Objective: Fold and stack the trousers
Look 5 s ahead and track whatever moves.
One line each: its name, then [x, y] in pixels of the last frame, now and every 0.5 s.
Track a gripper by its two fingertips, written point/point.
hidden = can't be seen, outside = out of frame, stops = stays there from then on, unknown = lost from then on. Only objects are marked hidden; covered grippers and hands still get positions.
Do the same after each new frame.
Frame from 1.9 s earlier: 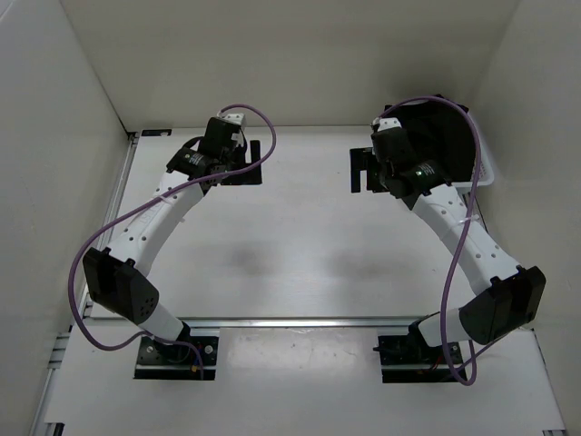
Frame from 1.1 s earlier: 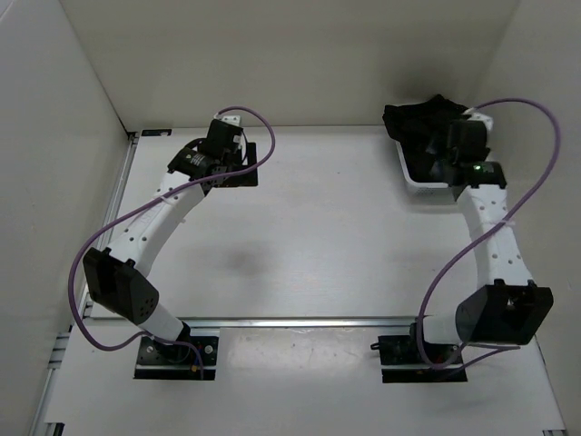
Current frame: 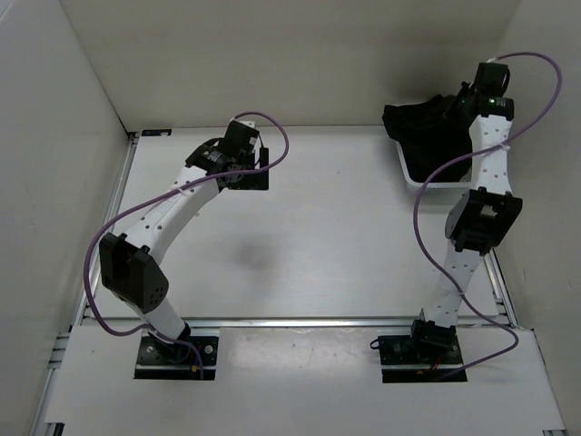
black trousers: [432, 136] [411, 111] [346, 199] [330, 221] [334, 217] [322, 191] [266, 193] [238, 214] [232, 223] [242, 215] [251, 205]
robot's left gripper: [231, 184]/[261, 185] [229, 176]/[261, 175] [179, 157]/[212, 147] [257, 244]/[284, 247] [299, 241]/[306, 242] [258, 158]/[258, 158] [166, 112]/[166, 111] [163, 154]/[176, 146] [198, 232]/[222, 218] [222, 239]/[222, 239] [182, 157]/[182, 157]
robot's right gripper: [446, 117]/[446, 117] [409, 47]/[409, 47] [314, 181]/[345, 176] [365, 209]/[393, 213] [379, 198]/[402, 210] [379, 192]/[379, 192] [356, 121]/[356, 121] [318, 205]/[348, 201] [302, 257]/[330, 252] [311, 255]/[311, 255] [359, 190]/[359, 190]

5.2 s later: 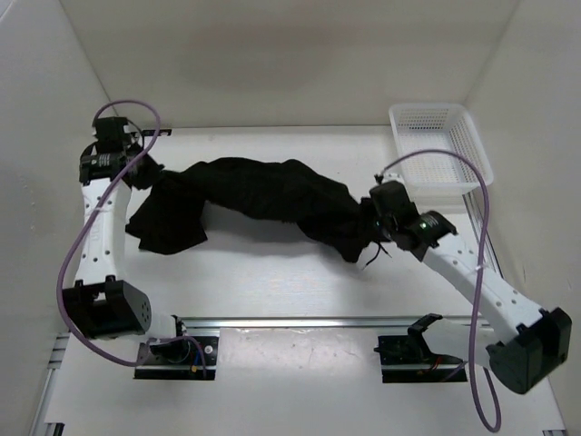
black trousers: [253, 202] [249, 214] [249, 213] [253, 201] [270, 182] [292, 229] [292, 229] [292, 228] [288, 226] [274, 223] [268, 219]
robot's left gripper: [160, 177]/[163, 174] [159, 210]/[167, 202] [178, 252]/[195, 232] [180, 193]/[180, 193] [162, 131]/[162, 131] [152, 208]/[165, 193] [175, 228]/[178, 224] [192, 214]/[195, 210] [168, 185]/[168, 185] [155, 179]/[155, 179] [151, 172]/[151, 172]
robot's right gripper: [359, 230]/[376, 230] [369, 227]/[397, 237] [357, 249]/[375, 262] [365, 222]/[365, 222] [403, 172]/[403, 172] [406, 228]/[434, 243] [397, 242]/[404, 247] [378, 249]/[401, 269] [386, 249]/[406, 267] [367, 264]/[387, 283] [370, 280]/[370, 281]

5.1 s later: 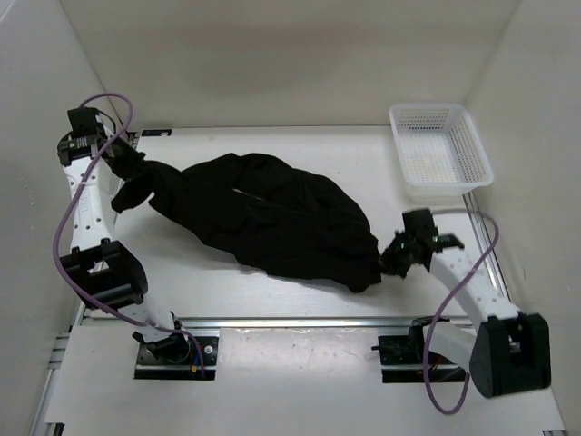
black trousers: [268, 218] [262, 205] [267, 203] [267, 202] [267, 201] [277, 210] [285, 217] stops
robot's left gripper: [150, 168]/[150, 168] [115, 136]/[115, 136] [134, 186]/[134, 186] [133, 188]/[133, 188] [133, 193]/[133, 193] [129, 209]/[143, 188] [143, 224]/[150, 212] [144, 234]/[144, 234] [97, 187]/[99, 182] [111, 209]/[111, 209] [131, 245]/[140, 230]
robot's right gripper: [373, 268]/[373, 268] [385, 155]/[385, 155] [367, 238]/[388, 250] [362, 240]/[376, 254] [370, 236]/[370, 236] [413, 239]/[413, 239] [420, 248]/[420, 248] [416, 250]/[416, 250] [419, 251]/[419, 251] [424, 252]/[424, 252] [424, 253]/[424, 253]

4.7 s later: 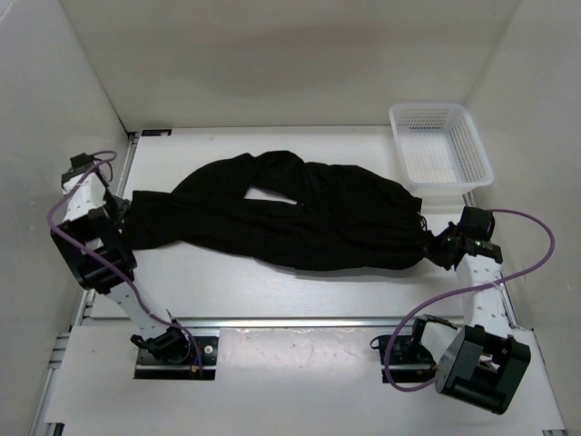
black trousers: [286, 215] [286, 215] [286, 215] [292, 208] [274, 197] [290, 207] [306, 244] [299, 255] [299, 255] [298, 255] [293, 256]
robot's left gripper: [126, 229]/[129, 223] [132, 253]/[146, 230] [140, 244]/[140, 244] [118, 212]/[118, 212] [88, 149]/[88, 149] [83, 131]/[83, 131] [109, 199]/[114, 189] [145, 164]/[148, 161] [203, 198]/[214, 193] [209, 200]/[209, 200] [176, 176]/[176, 176]
robot's right gripper: [424, 252]/[424, 252] [423, 253]/[423, 253] [422, 252]/[422, 252] [426, 238]/[426, 238] [450, 197]/[450, 197] [469, 204]/[469, 204] [445, 247]/[471, 271] [435, 241]/[435, 241] [409, 224]/[419, 232] stops

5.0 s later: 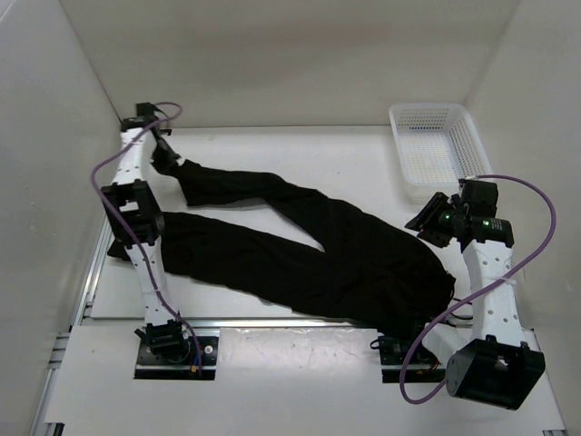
black trousers: [293, 256] [280, 258] [272, 260] [272, 260] [272, 260] [272, 259] [265, 250] [256, 248] stops
robot's left gripper: [176, 176]/[176, 176] [152, 163]/[153, 162] [170, 210]/[173, 208] [146, 166]/[146, 166] [161, 193]/[178, 180] [171, 202]/[171, 202] [151, 177]/[151, 177] [150, 172]/[150, 172] [155, 171]/[155, 171] [156, 172]/[156, 172] [154, 167]/[154, 167]
robot's right gripper: [407, 225]/[418, 233] [406, 224]/[417, 232] [404, 219]/[415, 228] [402, 215]/[419, 232] [402, 228]/[414, 248] [407, 238]/[410, 245] [433, 213]/[433, 213] [393, 212]/[407, 227] [381, 205]/[394, 223] [384, 204]/[397, 217] [386, 213]/[390, 217]

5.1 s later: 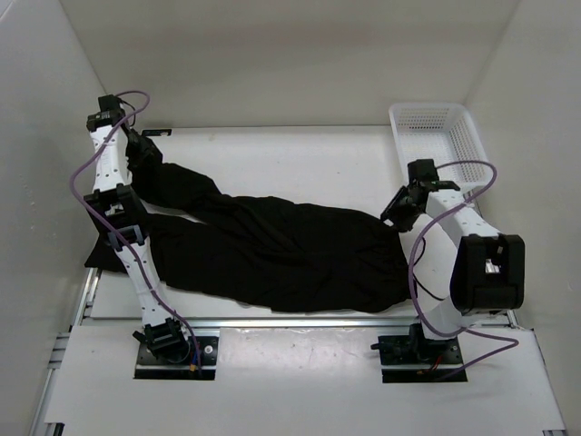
black trousers: [255, 247] [255, 247] [256, 245] [271, 243] [281, 241] [281, 240] [281, 240] [280, 240] [274, 240] stops
robot's left gripper: [153, 166]/[153, 166] [153, 167]/[153, 167] [153, 167]/[153, 167] [159, 156]/[159, 156] [164, 159]/[176, 149] [163, 176]/[172, 171] [169, 189]/[178, 183] [168, 193]/[168, 193] [150, 195]/[158, 188] [130, 181]/[149, 166] [133, 243]/[147, 225]
robot's right gripper: [380, 222]/[388, 228] [376, 219]/[388, 236] [390, 231]/[390, 231] [426, 232]/[426, 232] [435, 231]/[435, 231] [434, 229]/[434, 229] [433, 228]/[433, 228] [433, 229]/[433, 229] [430, 217]/[438, 230] [435, 198]/[453, 221] [395, 231]/[418, 246]

